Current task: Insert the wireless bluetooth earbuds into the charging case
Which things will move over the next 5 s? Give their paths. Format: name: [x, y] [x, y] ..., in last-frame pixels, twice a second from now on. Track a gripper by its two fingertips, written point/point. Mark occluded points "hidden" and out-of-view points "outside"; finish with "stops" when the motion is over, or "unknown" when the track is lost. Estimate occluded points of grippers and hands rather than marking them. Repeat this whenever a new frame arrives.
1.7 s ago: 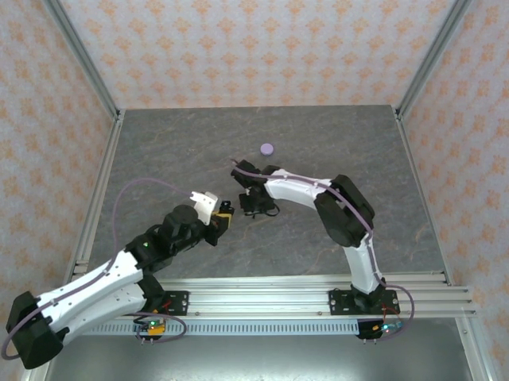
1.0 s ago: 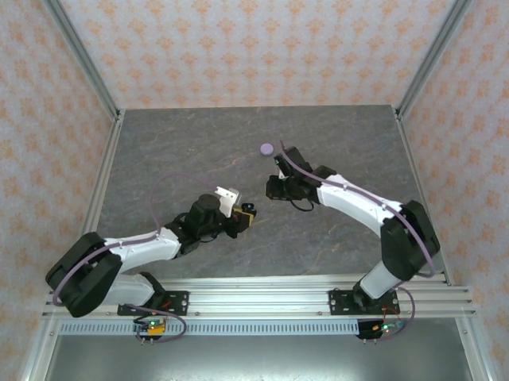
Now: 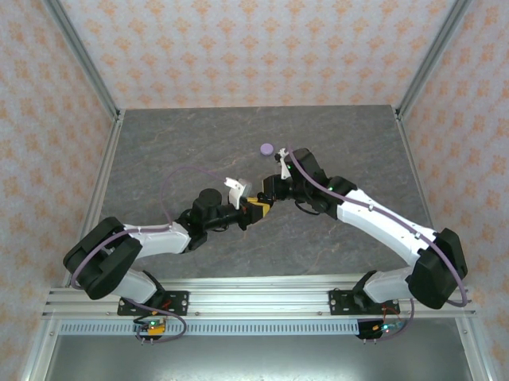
black charging case: [265, 199] [263, 197] [262, 195] [261, 195] [261, 195] [259, 193] [256, 190] [239, 188] [230, 194] stops
robot's left gripper: [265, 204]/[267, 206] [265, 201]/[267, 203] [265, 199]/[268, 201] [263, 197]/[266, 199] [263, 198]/[266, 201] [263, 197]/[266, 200] [260, 194]/[263, 197] [238, 192]/[241, 194] [228, 200]/[232, 203] stops
robot's right gripper: [265, 185]/[270, 184] [265, 186]/[269, 185] [264, 186]/[269, 186] [264, 186]/[270, 185] [264, 187]/[272, 186] [263, 188]/[274, 187] [273, 183]/[285, 182] [278, 193]/[290, 194] [267, 193]/[277, 197] [266, 196]/[276, 200] [267, 199]/[276, 203]

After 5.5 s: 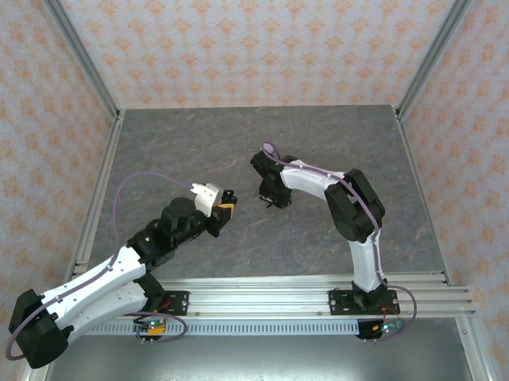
black charging case: [229, 198] [229, 198] [229, 199] [228, 199] [228, 199] [231, 202] [241, 210] [256, 211] [269, 200] [275, 192] [277, 194]
robot's left gripper: [227, 203]/[231, 205] [227, 203]/[231, 205] [227, 204]/[230, 207] [227, 205]/[230, 207] [227, 204]/[230, 207] [227, 205]/[231, 207] [239, 214]/[242, 216] [254, 217]/[257, 219] [269, 204]/[272, 206] [276, 197]/[278, 199] [278, 199]/[280, 201]
robot's right gripper: [269, 200]/[275, 203] [267, 200]/[271, 201] [269, 205]/[278, 203] [269, 205]/[280, 206] [271, 204]/[279, 206] [269, 203]/[273, 204] [273, 204]/[278, 204] [279, 189]/[283, 189] [280, 178]/[284, 178] stops

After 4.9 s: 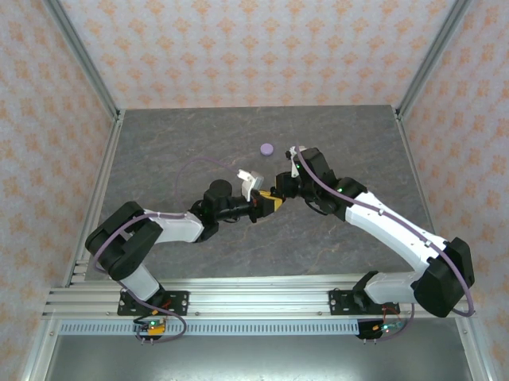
black charging case: [277, 194] [277, 193] [276, 192] [275, 192] hidden hidden hidden [263, 187] [245, 192] [223, 198] [204, 203]
robot's left gripper: [278, 198]/[280, 200] [278, 198]/[280, 200] [278, 198]/[280, 200] [277, 197]/[279, 199] [277, 196]/[279, 198] [276, 195]/[278, 197] [276, 194]/[278, 197] [267, 193]/[270, 195] [228, 195]/[232, 196] [208, 207]/[212, 208] [204, 209]/[208, 210]
robot's right gripper: [279, 180]/[283, 179] [279, 180]/[283, 180] [279, 182]/[283, 181] [278, 186]/[282, 185] [276, 186]/[285, 185] [273, 188]/[282, 187] [274, 189]/[281, 188] [287, 183]/[297, 183] [275, 220]/[286, 219] [253, 242]/[261, 238] [254, 246]/[261, 242]

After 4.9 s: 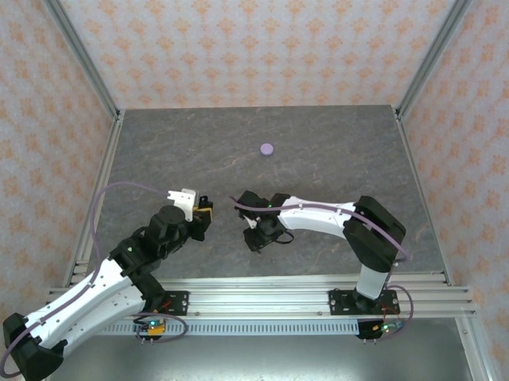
black charging case: [204, 203] [204, 203] [210, 204] [216, 205] [233, 198] [252, 188] [267, 177] stops
black earbud: [258, 250] [258, 250] [261, 247] [263, 244] [270, 221] [277, 193] [281, 174] [277, 174] [274, 175] stops
robot's left gripper: [204, 209]/[208, 210] [204, 209]/[208, 210] [203, 209]/[208, 210] [212, 212]/[216, 213] [231, 208]/[234, 210] [252, 201]/[255, 203] [268, 182]/[270, 184] stops
robot's right gripper: [253, 245]/[261, 241] [255, 250]/[261, 245] [254, 249]/[260, 245] [258, 244]/[261, 243] [279, 218]/[282, 218] [283, 184]/[286, 185] [283, 166]/[286, 166] [278, 165]/[281, 165] [275, 168]/[278, 167] stops

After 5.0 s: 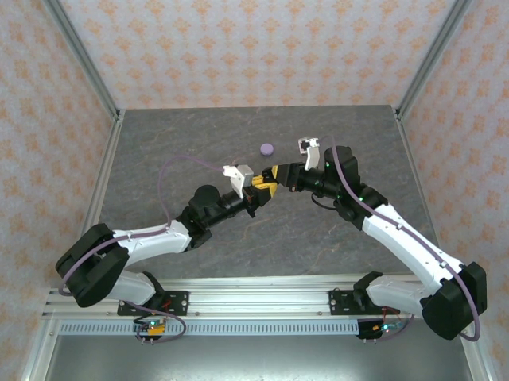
black charging case: [270, 176] [270, 176] [270, 177] [270, 177] [271, 180] [273, 185] [277, 194] [276, 195] [272, 193] hidden hidden
robot's left gripper: [272, 181]/[274, 183] [271, 181]/[274, 184] [271, 182]/[274, 185] [271, 182]/[274, 185] [271, 183]/[274, 186] [273, 189]/[275, 192] [277, 200]/[279, 204] [273, 198]/[276, 202] [268, 194]/[271, 197] [266, 181]/[269, 183] [266, 195]/[269, 195]
robot's right gripper: [274, 169]/[277, 168] [273, 171]/[276, 171] [273, 173]/[277, 173] [273, 176]/[278, 175] [271, 177]/[279, 175] [279, 171]/[290, 170] [276, 175]/[278, 175] [271, 183]/[273, 183] [272, 187]/[274, 187] [289, 179]/[293, 179] [304, 178]/[308, 179]

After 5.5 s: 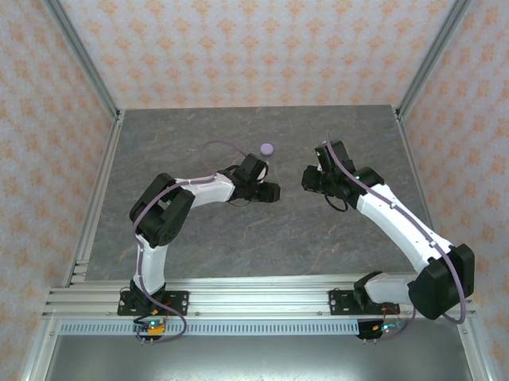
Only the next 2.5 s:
robot's left gripper: [261, 194]/[276, 195] [224, 177]/[244, 181] [174, 173]/[197, 177] [165, 178]/[190, 182] [155, 178]/[183, 177] [155, 178]/[183, 177]
robot's right gripper: [307, 179]/[312, 180] [336, 178]/[348, 180] [355, 181]/[370, 185] [350, 176]/[367, 180] [344, 176]/[370, 182] [344, 175]/[370, 181]

